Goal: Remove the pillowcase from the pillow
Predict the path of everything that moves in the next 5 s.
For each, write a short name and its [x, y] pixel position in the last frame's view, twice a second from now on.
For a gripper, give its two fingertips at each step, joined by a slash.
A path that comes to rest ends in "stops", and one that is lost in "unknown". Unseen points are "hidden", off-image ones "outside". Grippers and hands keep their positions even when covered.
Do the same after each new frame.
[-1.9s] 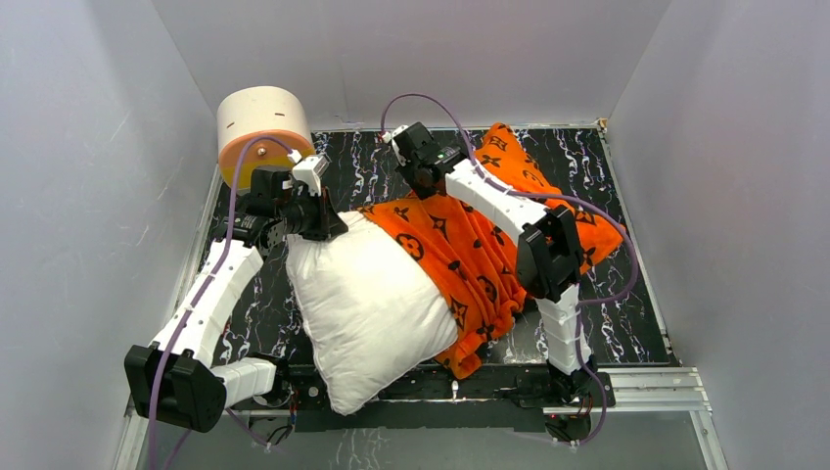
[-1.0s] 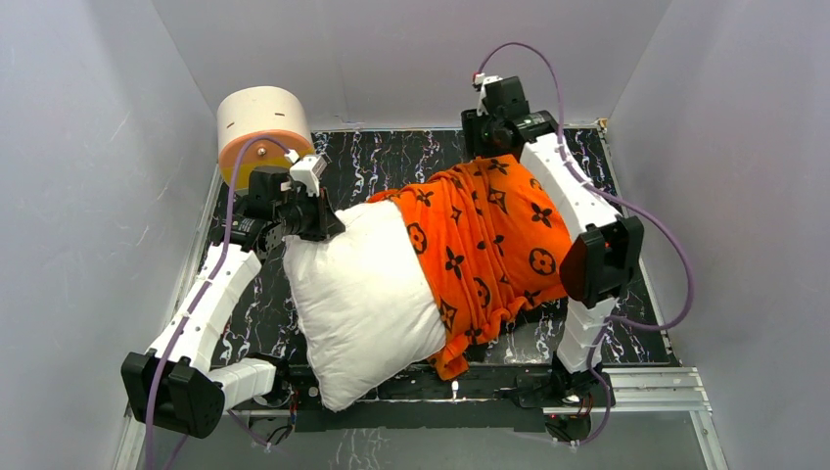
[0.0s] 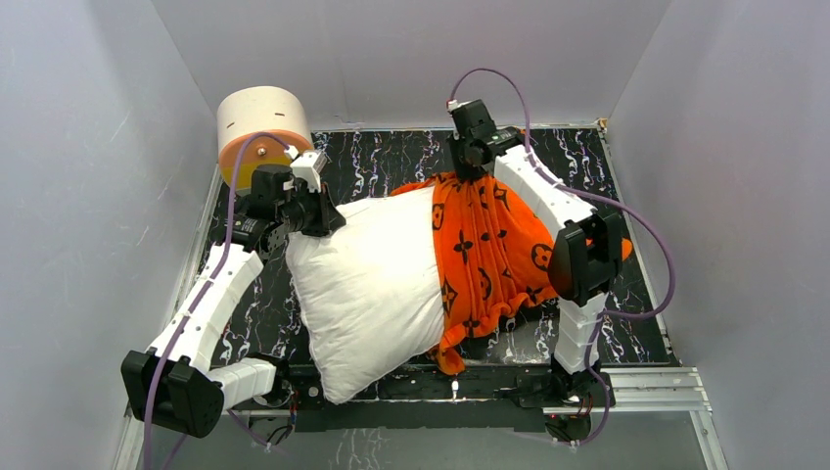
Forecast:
white pillow: [415, 274] [414, 260] [413, 247] [413, 243] [414, 242] [415, 241] [415, 241] [414, 239] [395, 240] [385, 240] [386, 238]
orange patterned pillowcase: [504, 252] [504, 243] [499, 239] [497, 238] [497, 238] [497, 238] [495, 236] [492, 230] [467, 232] [454, 234] [454, 230]
robot's left gripper: [340, 221]/[342, 221] [340, 216]/[342, 216] [329, 168]/[362, 165] [272, 218]/[312, 205] [340, 257]/[344, 255] [327, 251]/[329, 250] [326, 251]/[328, 250] [311, 246]/[313, 245] [273, 244]/[276, 243] stops
robot's right gripper: [464, 174]/[466, 173] [457, 190]/[481, 186] [443, 252]/[463, 253] [436, 243]/[458, 247] [435, 242]/[458, 247] [472, 250]/[502, 261] [518, 281]/[541, 304] [538, 263]/[538, 263] [600, 239]/[600, 239] [495, 270]/[521, 288] [481, 288]/[490, 296]

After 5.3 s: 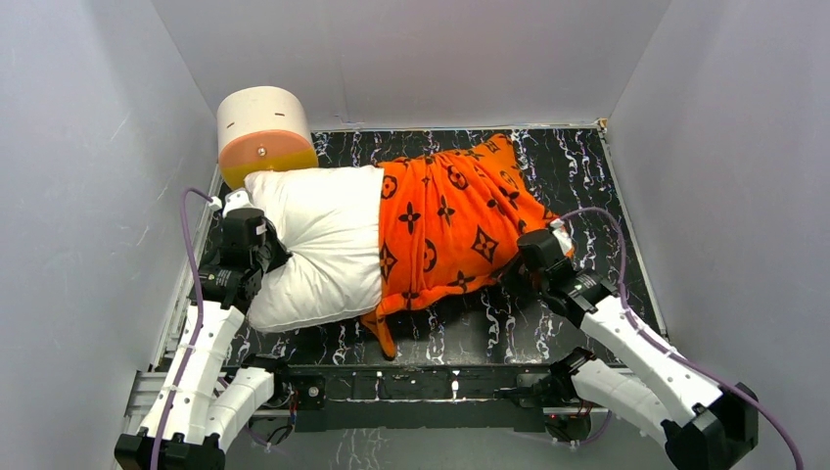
white pillow: [386, 236] [395, 238] [404, 241] stops
orange patterned pillowcase: [455, 225] [467, 223] [478, 222] [479, 225] [479, 225] [479, 223] [478, 221] stops
robot's left gripper: [279, 247]/[281, 246] [291, 246]/[293, 245] [269, 256]/[307, 240] [259, 284]/[296, 260] [272, 308]/[305, 284] [313, 312]/[338, 294] [298, 258]/[330, 243] [355, 248]/[394, 268] [363, 268]/[395, 289] [372, 272]/[374, 273] [360, 264]/[362, 265]
robot's right gripper: [495, 275]/[495, 275] [561, 243]/[561, 243] [531, 252]/[531, 252] [522, 260]/[539, 268] [471, 284]/[491, 297] [467, 267]/[467, 267] [466, 265]/[466, 265] [472, 267]/[472, 267] [471, 269]/[471, 269] [470, 265]/[474, 267] [513, 268]/[513, 268]

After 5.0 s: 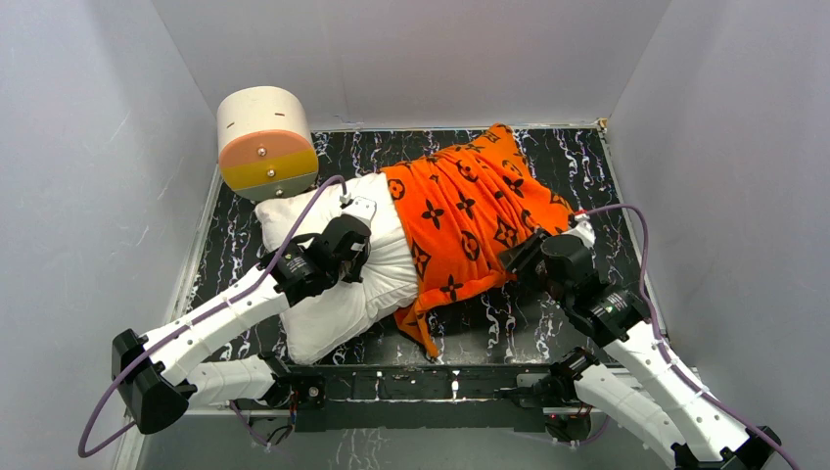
orange patterned pillowcase: [475, 217] [475, 221] [476, 221] [472, 224] [466, 230] [466, 232] [468, 231] [479, 227] [494, 233] stops
robot's left gripper: [354, 261]/[356, 262] [355, 258]/[357, 259] [352, 256]/[354, 257] [345, 253]/[347, 253] [332, 255]/[334, 256] [334, 255]/[336, 255] [334, 256]/[337, 256] [338, 258]/[340, 258] [344, 258]/[346, 259] [348, 248]/[384, 260] [368, 310]/[392, 307]
robot's right gripper: [500, 254]/[512, 263] [435, 273]/[453, 286] [432, 290]/[432, 290] [500, 278]/[500, 278] [472, 263]/[491, 273] [404, 284]/[430, 289] [417, 284]/[418, 284] [475, 278]/[475, 278] [480, 281]/[482, 281] [450, 286]/[480, 285] [462, 281]/[469, 282]

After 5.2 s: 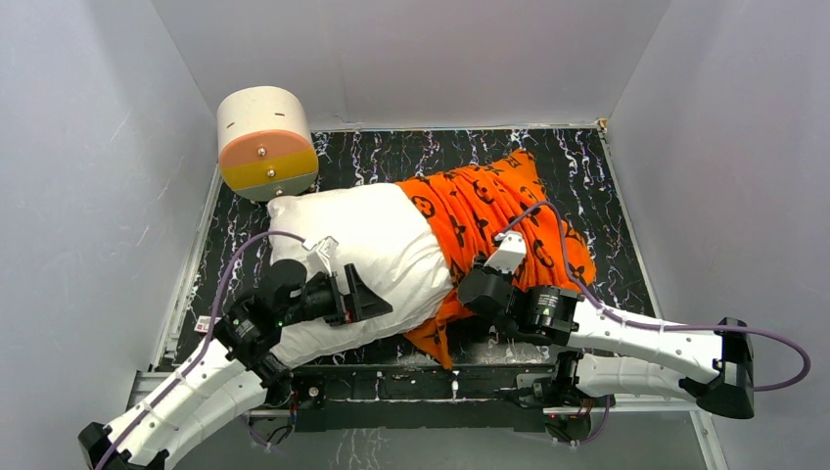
white pillow: [409, 254] [412, 246] [415, 238] [418, 232] [418, 231] [418, 230] [418, 227] [408, 225] [398, 237] [397, 239] [396, 250]
orange patterned pillowcase: [498, 238] [499, 233] [500, 228] [501, 224] [501, 224] [501, 223] [500, 222] [492, 225] [475, 241] [477, 244] [479, 253]
robot's left gripper: [370, 312]/[392, 307] [387, 286]/[408, 275] [382, 274]/[383, 274] [366, 283]/[396, 278] [372, 311]/[395, 298] [386, 300]/[404, 279] [391, 270]/[392, 269] [362, 268]/[363, 267] [348, 286]/[351, 285] [326, 252]/[366, 249] [346, 187]/[383, 190]
robot's right gripper: [462, 281]/[469, 282] [446, 276]/[459, 278] [439, 280]/[468, 282] [444, 293]/[465, 298] [442, 280]/[448, 282] [440, 283]/[440, 283] [441, 285]/[441, 285] [472, 270]/[472, 270] [439, 258]/[456, 258] [446, 192]/[466, 192] [441, 226]/[457, 229]

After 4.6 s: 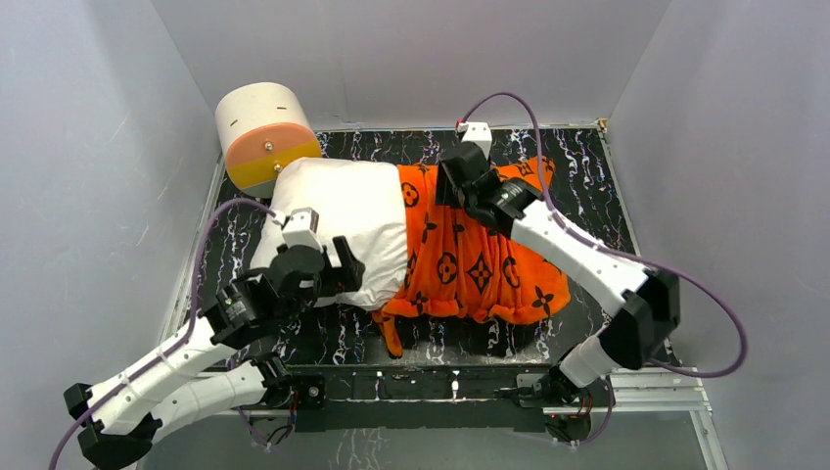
white pillow: [397, 239] [396, 251] [395, 255] [399, 262] [402, 266] [402, 266] [399, 269] [397, 271] stops
orange patterned pillowcase: [477, 244] [480, 254] [478, 256] [473, 261] [473, 263] stops
robot's left gripper: [328, 268]/[364, 265] [339, 185]/[378, 186] [367, 211]/[369, 211] [358, 219]/[360, 219] [349, 220]/[351, 219] [347, 221]/[349, 221] [346, 222]/[348, 222] [347, 223]/[349, 223] [343, 225]/[345, 225] [343, 225]/[345, 224] [334, 227]/[336, 227]
robot's right gripper: [441, 190]/[463, 190] [442, 228]/[458, 231] [431, 195]/[463, 194] [466, 187]/[486, 188] [516, 170]/[516, 170] [490, 149]/[517, 156] [464, 186]/[464, 186] [490, 172]/[499, 174] [415, 189]/[437, 187] [467, 186]/[467, 186] [448, 177]/[480, 175]

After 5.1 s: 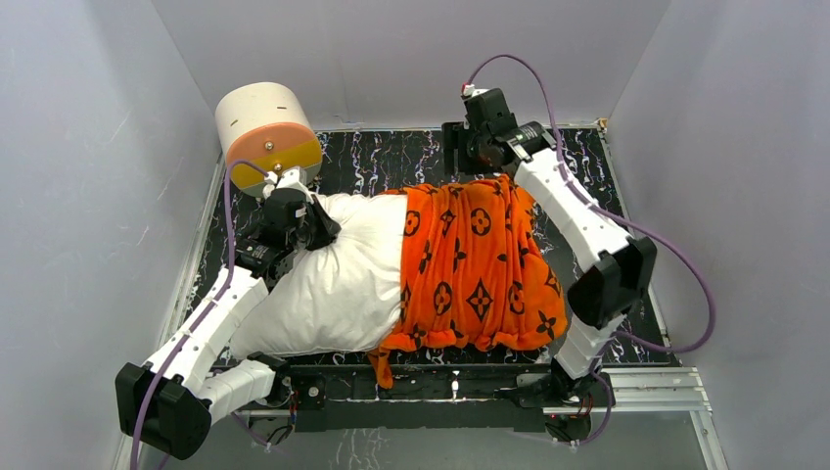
orange patterned pillowcase: [473, 267] [471, 267] [470, 265] [469, 263] [466, 257] [458, 260] [457, 261] [469, 250] [475, 247] [469, 250] [468, 251]
robot's left gripper: [335, 227]/[337, 226] [331, 227]/[334, 226] [332, 227]/[334, 226] [321, 229]/[323, 228] stops
robot's right gripper: [445, 170]/[475, 168] [536, 210]/[573, 223] [501, 200]/[516, 217] [566, 185]/[566, 185] [544, 195]/[564, 210] [538, 252]/[557, 282] [515, 300]/[518, 310] [609, 247]/[609, 247] [590, 225]/[601, 237] [527, 222]/[544, 246] [491, 152]/[505, 181]

